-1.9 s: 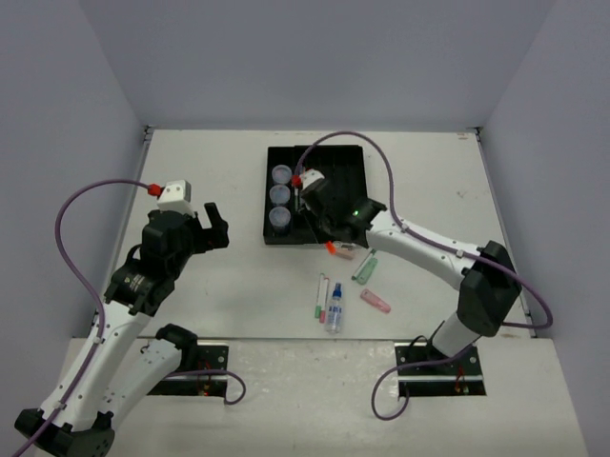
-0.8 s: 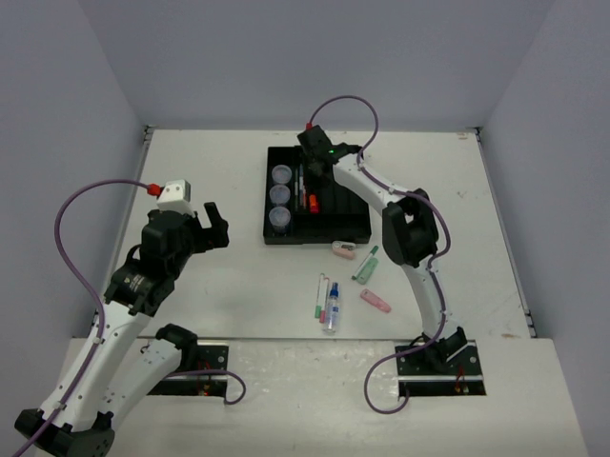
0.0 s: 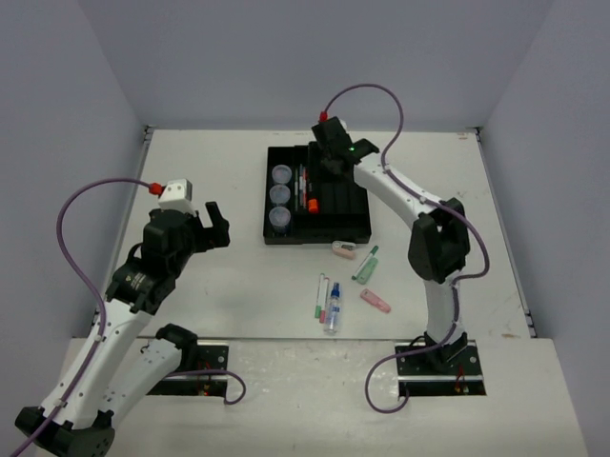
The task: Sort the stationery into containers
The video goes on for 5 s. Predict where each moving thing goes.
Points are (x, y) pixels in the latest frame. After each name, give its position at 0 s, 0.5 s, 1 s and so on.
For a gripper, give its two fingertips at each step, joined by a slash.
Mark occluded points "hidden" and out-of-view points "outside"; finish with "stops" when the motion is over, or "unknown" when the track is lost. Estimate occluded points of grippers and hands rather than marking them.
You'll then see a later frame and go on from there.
clear bottle with blue cap: (333, 308) (333, 308) (333, 308) (332, 308) hidden hidden (354, 308) (356, 307) (350, 281) (338, 229) (331, 218)
white marker with pink cap: (324, 300) (324, 300) (324, 300) (324, 300) hidden hidden (337, 298) stops
robot's right gripper: (312, 179)/(327, 179) (318, 211)/(349, 213) (324, 278)/(352, 276) (316, 312)/(340, 310) (335, 322)/(352, 321) (338, 317)/(355, 316) (344, 310)/(360, 309) (352, 310)/(364, 309) (353, 303)/(364, 301) (335, 227)/(343, 219) (332, 218)/(334, 208)

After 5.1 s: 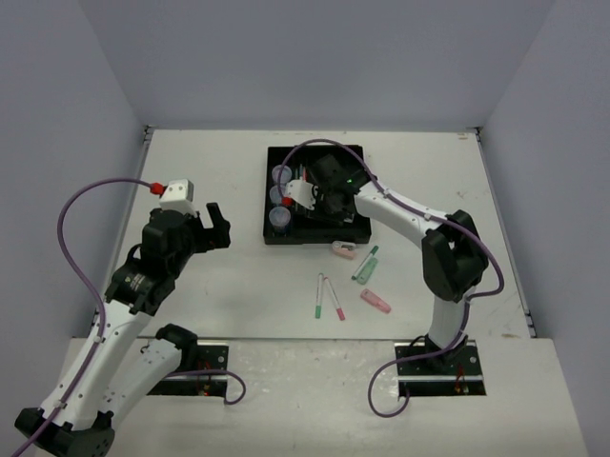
clear bottle with blue cap: (330, 218) (329, 222) (329, 225) (326, 230) stops
translucent green correction tape: (367, 270) (367, 270) (367, 270) (367, 270) (367, 270) (367, 270) (367, 270) (368, 271) (367, 264) (363, 245) (336, 198)
robot's right gripper: (332, 219)/(334, 209) (331, 226)/(332, 217) (329, 235)/(332, 205) (329, 225)/(337, 193) (356, 218)/(388, 218) (364, 260)/(390, 264) (366, 262)/(380, 266) (364, 268)/(374, 272) (366, 271)/(373, 274) (361, 246)/(368, 248) (327, 180)/(334, 181)

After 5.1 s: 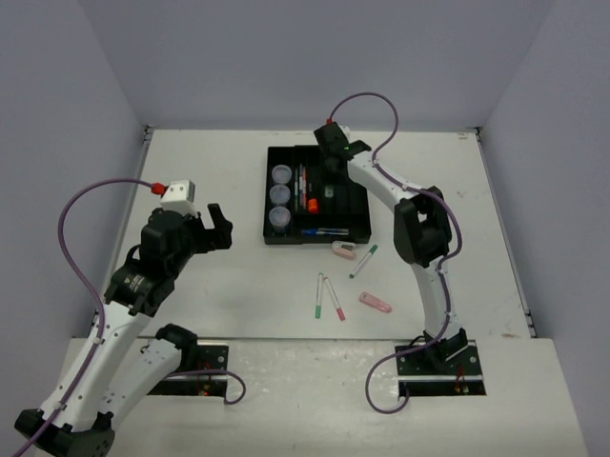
translucent green correction tape: (329, 185) (330, 192) (328, 195) stops
translucent pink correction tape: (376, 303) (376, 303) (376, 303) (376, 303) (376, 303) (375, 304) (359, 264) (332, 195) (330, 191) (331, 196) (331, 196)
robot's right gripper: (327, 182)/(334, 183) (326, 195)/(338, 194) (337, 196)/(360, 192) (358, 293)/(381, 271) (362, 303)/(382, 281) (367, 308)/(374, 297) (364, 292)/(369, 285) (325, 185)/(333, 184) (326, 185)/(333, 184) (316, 189)/(345, 186) (337, 175)/(371, 174)

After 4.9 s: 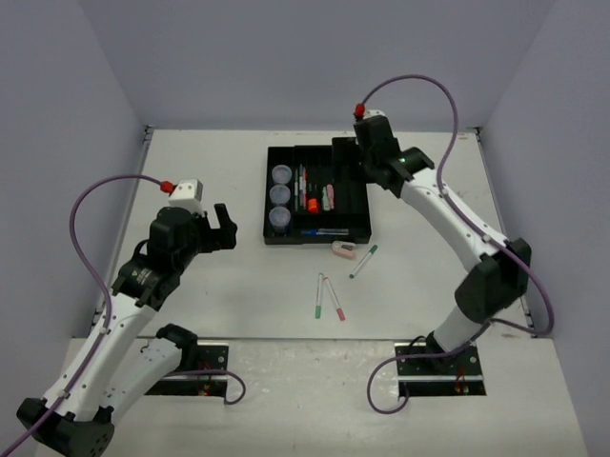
small pink stapler: (344, 249) (344, 249) (344, 249) (344, 249) (340, 250) (334, 252) (328, 258) (326, 264) hidden hidden (346, 191)
robot's right gripper: (336, 174)/(369, 173) (358, 244)/(374, 247) (344, 244)/(355, 240) (336, 252)/(346, 245) (328, 254)/(336, 248) (324, 256)/(327, 253) (322, 259)/(326, 256) (324, 263)/(325, 261) (325, 249)/(328, 247) (339, 182)/(342, 181) (344, 192)/(346, 192)

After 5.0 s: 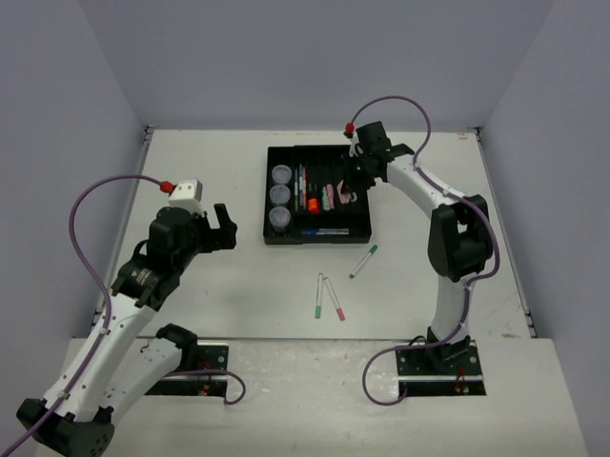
small pink stapler: (346, 191) (351, 195) (355, 198) (357, 203) (357, 203) (357, 203) (357, 203) (357, 203) (357, 203) hidden (357, 203)
white marker with dark green cap: (363, 262) (363, 262) (363, 262) (363, 262) (363, 262) (363, 262) (363, 262) (369, 263) (374, 260) (350, 203) (343, 194)
robot's right gripper: (344, 191)/(346, 191) (353, 197)/(355, 197) (353, 197)/(355, 197) (350, 199)/(360, 199) (353, 197)/(368, 196) (367, 254)/(382, 258) (358, 260)/(370, 264) (362, 263)/(365, 264) (375, 263)/(377, 264) (340, 189)/(343, 189) (341, 194)/(343, 194)

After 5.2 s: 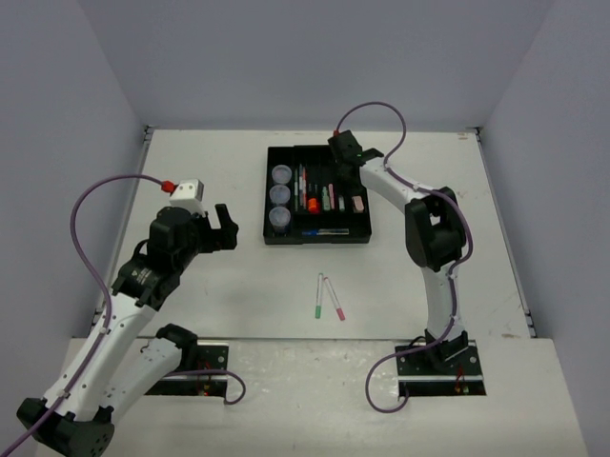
white marker with pink cap: (335, 298) (335, 298) (335, 298) (335, 298) (335, 299) (338, 224) (339, 210) (340, 197) stops
white marker with light green cap: (319, 295) (319, 295) (319, 295) (319, 295) (319, 295) (319, 295) (319, 295) (319, 295) (319, 295) (327, 296) (335, 297)
robot's right gripper: (341, 194)/(343, 194) (339, 194)/(348, 194) (331, 255)/(341, 253) (327, 289)/(336, 286) (333, 292)/(335, 291) (338, 217)/(341, 217) (337, 181)/(339, 181) (341, 185)/(347, 185) (342, 193)/(352, 192) (311, 269)/(322, 268) (311, 288)/(320, 287)

